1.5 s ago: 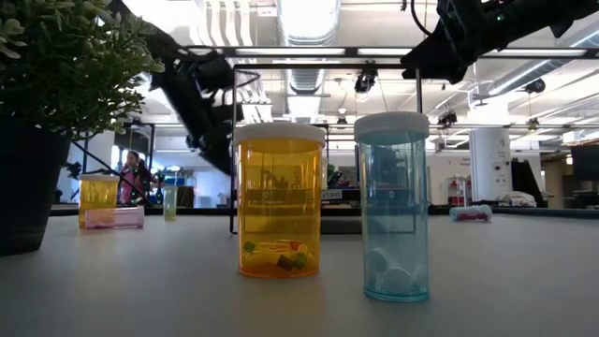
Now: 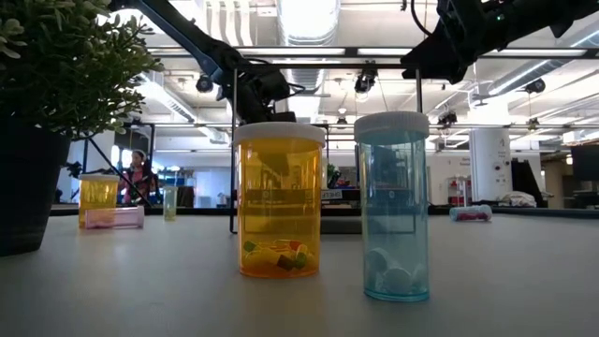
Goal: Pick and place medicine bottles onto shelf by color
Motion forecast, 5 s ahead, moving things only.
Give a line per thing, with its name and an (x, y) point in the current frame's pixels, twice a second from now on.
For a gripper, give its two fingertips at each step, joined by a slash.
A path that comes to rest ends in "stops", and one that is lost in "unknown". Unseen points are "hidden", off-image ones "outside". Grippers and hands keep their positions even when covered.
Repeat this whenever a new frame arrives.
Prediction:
robot's left gripper: (284, 167)/(287, 167) (285, 166)/(289, 165) (284, 168)/(288, 167) (286, 167)/(290, 167) (286, 167)/(290, 167) (285, 169)/(289, 168) (287, 167)/(292, 166) (289, 163)/(296, 162) (285, 139)/(292, 137) (249, 122)/(256, 117) (199, 144)/(206, 139)

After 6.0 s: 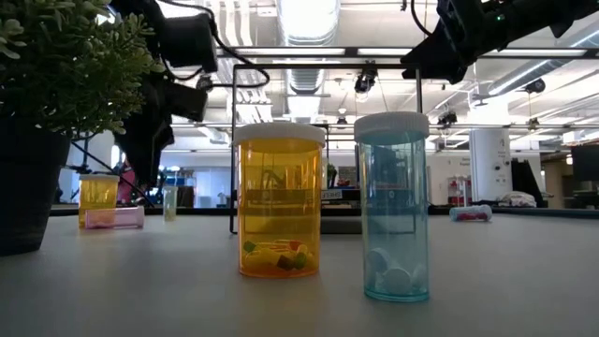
pink pill bottle: (114, 218) (114, 218) (113, 218) (113, 218) (113, 218) (113, 218) (131, 211) (153, 201) (201, 166) (259, 127) (316, 74)
robot's left gripper: (156, 171)/(151, 167) (143, 191)/(136, 189) (139, 194)/(132, 192) (138, 202)/(131, 201) (138, 212)/(130, 212) (144, 212)/(138, 212) (143, 212)/(139, 211) (179, 192)/(177, 193) (224, 153)/(224, 156) (266, 118)/(269, 120) (323, 56)/(328, 54)
robot's right gripper: (400, 65)/(402, 76) (400, 65)/(402, 76) (400, 65)/(402, 76) (400, 65)/(402, 76) (400, 65)/(402, 76) (400, 65)/(402, 76) (400, 65)/(402, 76) (400, 65)/(402, 76) (400, 65)/(402, 76) (399, 61)/(400, 72) (392, 41)/(394, 52)

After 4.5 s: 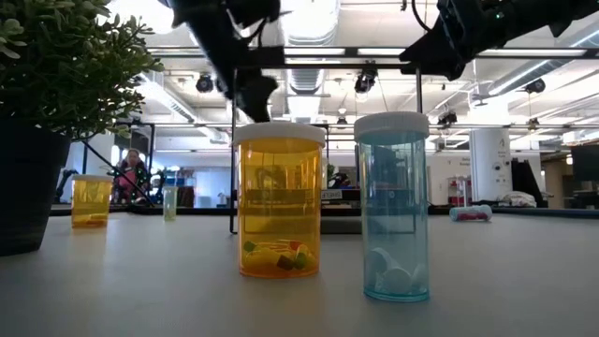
pink pill bottle: (259, 127) (316, 74) (348, 27) (360, 36) stops
robot's left gripper: (266, 118)/(269, 120) (323, 56)/(328, 54) outside (358, 8)/(363, 3) (359, 9)/(364, 3) (359, 9)/(364, 3) (359, 10)/(364, 4) (357, 17)/(366, 7) (356, 17)/(365, 7) (361, 20)/(371, 9) (364, 19)/(368, 14)
robot's right gripper: (399, 61)/(400, 72) (392, 41)/(394, 52) (389, 27)/(391, 42) (368, 46)/(372, 58) (346, 52)/(350, 62) (349, 54)/(351, 60) stops

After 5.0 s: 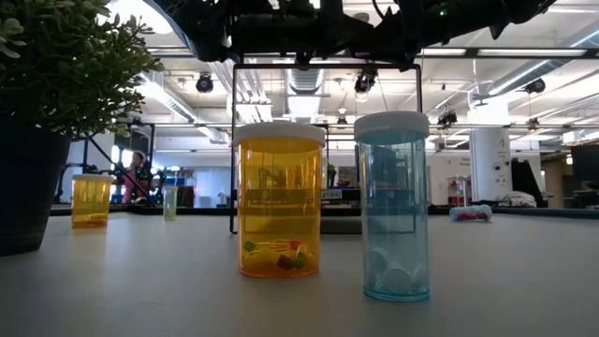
pink pill bottle: (361, 36) (360, 61) (360, 86) (357, 98) (354, 107) (352, 116) (353, 116) (354, 115) (360, 119) (368, 129) (365, 145)
robot's left gripper: (364, 19)/(368, 14) (364, 19)/(368, 14) (365, 57)/(370, 53) (358, 102)/(361, 100) (359, 101)/(362, 99) (359, 102)/(361, 99) (360, 97)/(364, 95) (361, 96)/(364, 94) (362, 94)/(367, 90) (334, 94)/(344, 92) (296, 97)/(303, 96)
robot's right gripper: (350, 51)/(352, 55) (352, 52)/(353, 58) (393, 60)/(393, 70) (394, 93)/(391, 98) (367, 98)/(360, 105) (356, 107)/(349, 114) (360, 97)/(355, 103) (359, 101)/(355, 105) (361, 102)/(358, 106) (378, 119)/(376, 120) (368, 137)/(372, 137)

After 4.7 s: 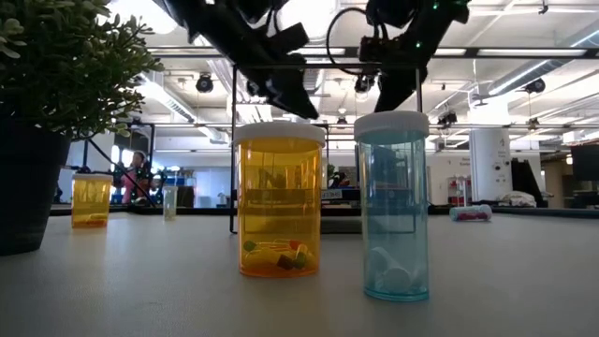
pink pill bottle: (372, 134) (361, 152) (352, 168) (350, 174) stops
robot's left gripper: (310, 101)/(318, 100) (289, 98)/(296, 97) (272, 107)/(278, 106) (270, 108)/(276, 107) (269, 109)/(274, 109) (265, 112)/(270, 112) stops
robot's right gripper: (374, 123)/(374, 123) (363, 145)/(367, 145) (350, 154)/(354, 154) (349, 164)/(353, 163) (349, 165)/(353, 165) (347, 166)/(351, 166) stops

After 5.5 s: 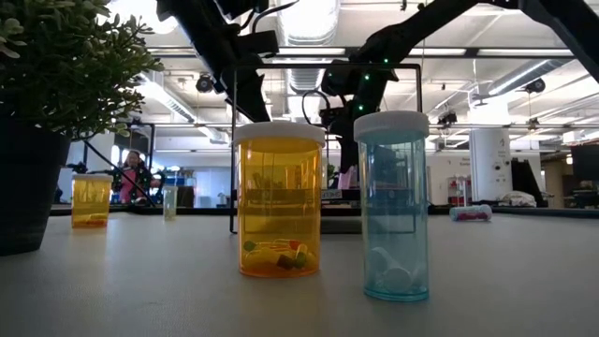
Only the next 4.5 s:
robot's left gripper: (265, 112)/(270, 112) (265, 112)/(270, 112) (265, 112)/(270, 112) (265, 112)/(270, 112) (264, 113)/(269, 112) (217, 115)/(226, 117) (172, 143)/(183, 148) (168, 166)/(182, 168) (165, 179)/(179, 181) (169, 183)/(178, 185)
robot's right gripper: (345, 170)/(348, 169) (345, 170)/(348, 170) (345, 170)/(349, 169) (349, 162)/(354, 161) (353, 146)/(357, 145) (373, 108)/(376, 108) (382, 107)/(384, 105) (386, 122)/(387, 119) (383, 119)/(385, 117) (382, 119)/(384, 116)

